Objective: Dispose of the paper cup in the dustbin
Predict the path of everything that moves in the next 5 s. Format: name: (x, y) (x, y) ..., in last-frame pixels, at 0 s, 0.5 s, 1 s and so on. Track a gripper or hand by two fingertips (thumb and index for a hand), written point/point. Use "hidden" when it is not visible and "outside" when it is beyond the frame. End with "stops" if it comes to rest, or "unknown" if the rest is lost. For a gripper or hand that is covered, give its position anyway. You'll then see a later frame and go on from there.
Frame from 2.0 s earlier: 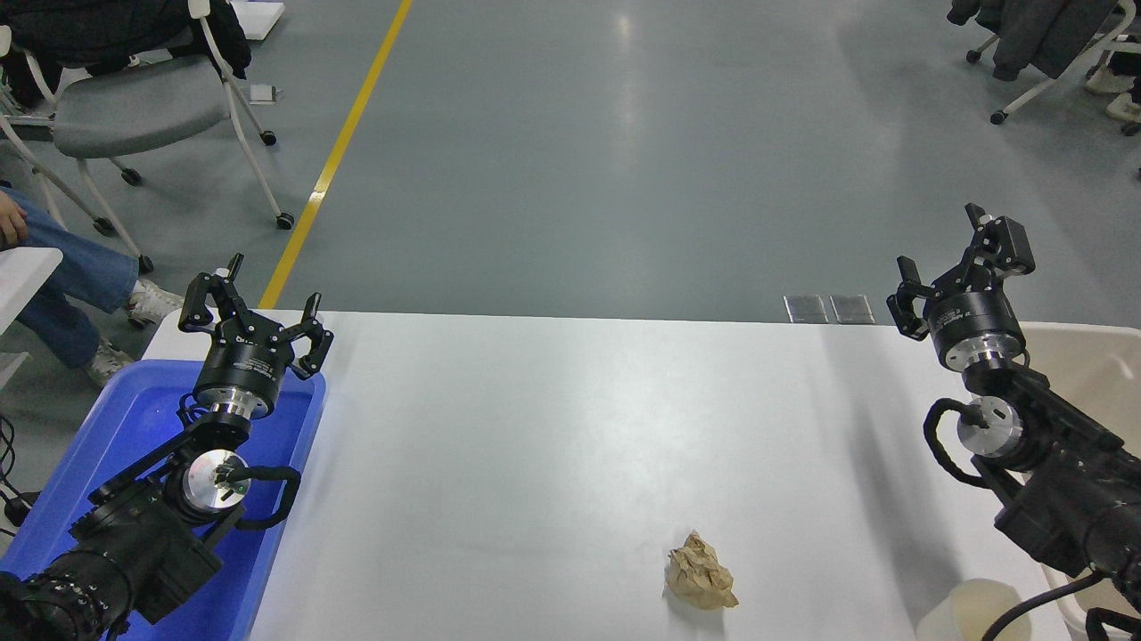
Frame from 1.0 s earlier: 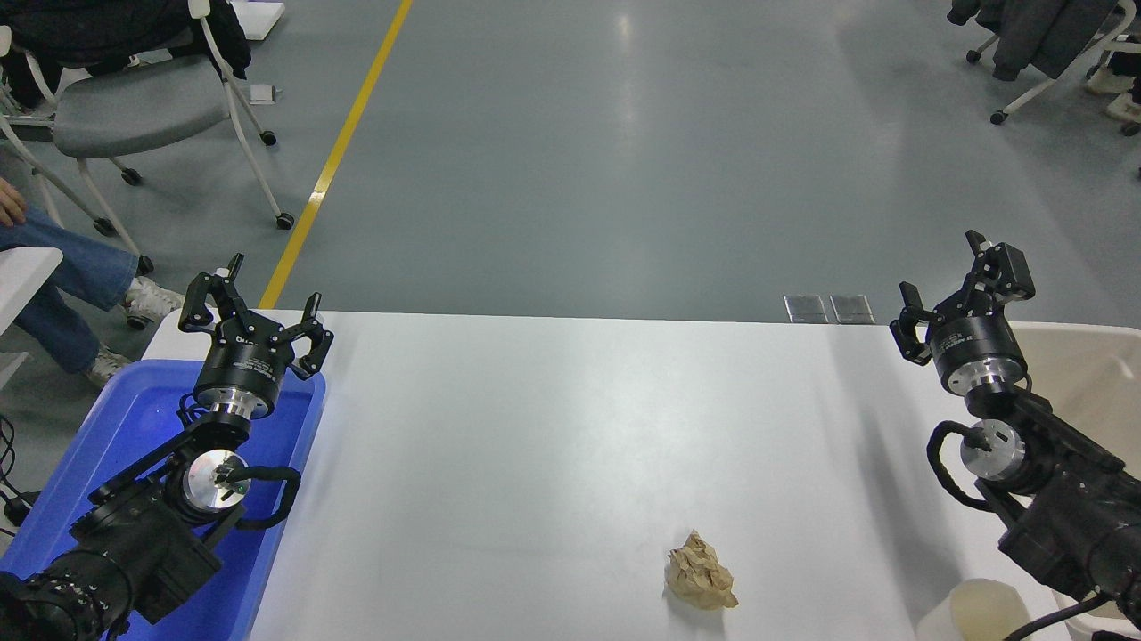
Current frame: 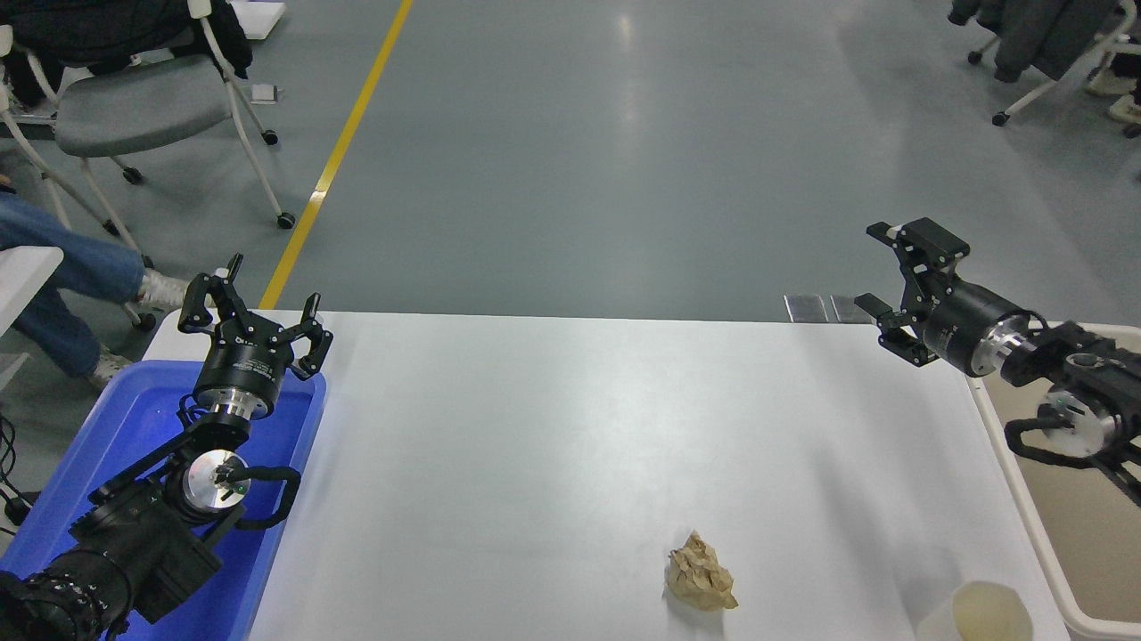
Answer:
white paper cup: (973, 616) (973, 616) (973, 616) (973, 616) (973, 616) (973, 616) (974, 615) (986, 608) (1024, 572) (1070, 441) (1087, 365)
human hand: (11, 182)/(7, 189) (7, 199)/(4, 205) (31, 180)/(39, 197) (29, 190)/(38, 204) stops
robot's right gripper: (867, 229)/(860, 294) (861, 347)/(905, 381) (929, 506)/(994, 512) (990, 595)/(1060, 588) (989, 624)/(1058, 613) (973, 621)/(1039, 610) (989, 613)/(989, 613) (994, 608)/(994, 608) (1043, 564)/(1043, 564) (1095, 433)/(1095, 433) (1108, 337)/(1108, 337)

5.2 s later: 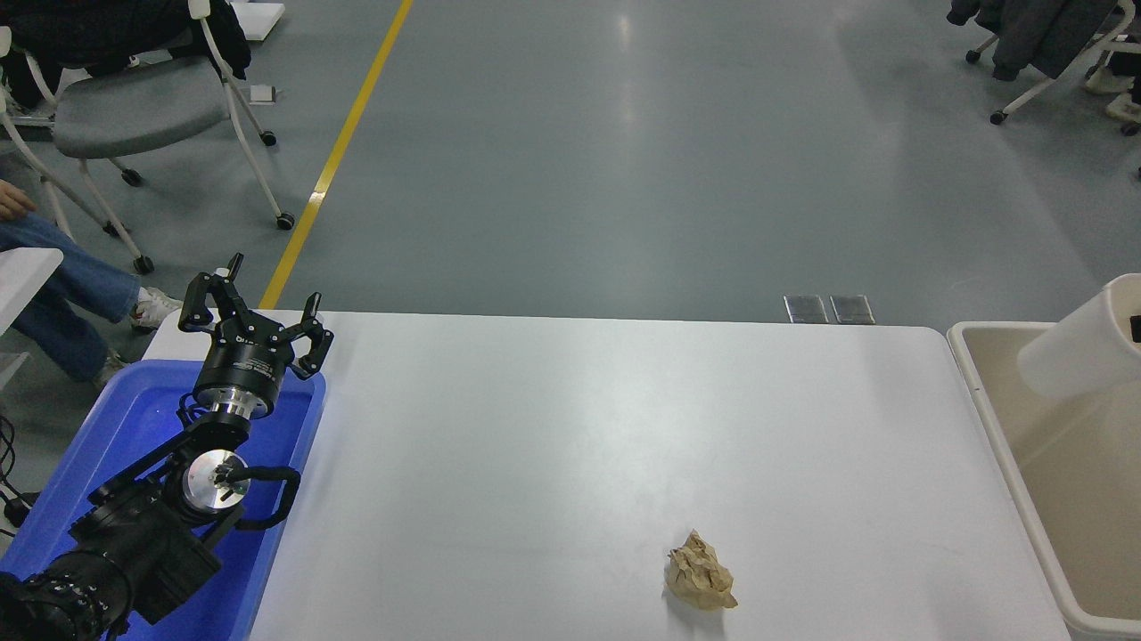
white paper cup: (1091, 340) (1110, 330) (1124, 337) (1132, 380) (1128, 426) hidden hidden hidden hidden hidden hidden
robot's right gripper: (1131, 317)/(1131, 317) outside outside outside outside outside outside outside outside (1065, 215)/(1007, 275) (956, 248)/(895, 297)

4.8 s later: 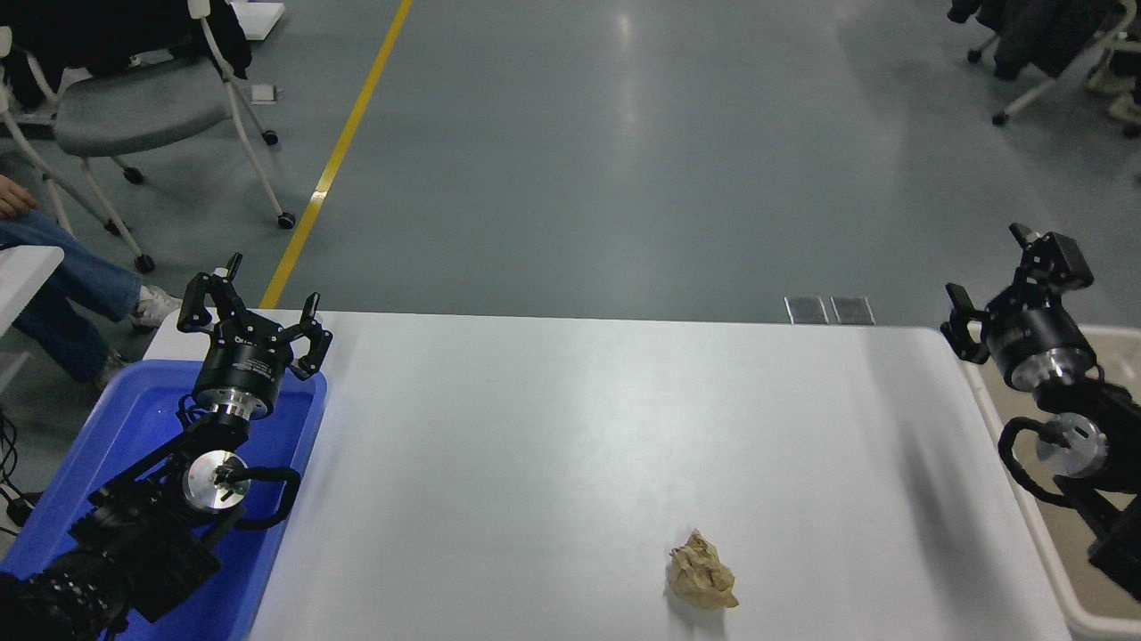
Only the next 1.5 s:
human hand: (27, 192)/(36, 207) (25, 194)/(32, 208) (21, 215)/(22, 233) (15, 212)/(11, 238)
robot's right gripper: (991, 230)/(931, 283) (944, 266)/(882, 313) (939, 283)/(874, 327) (942, 292)/(877, 335)

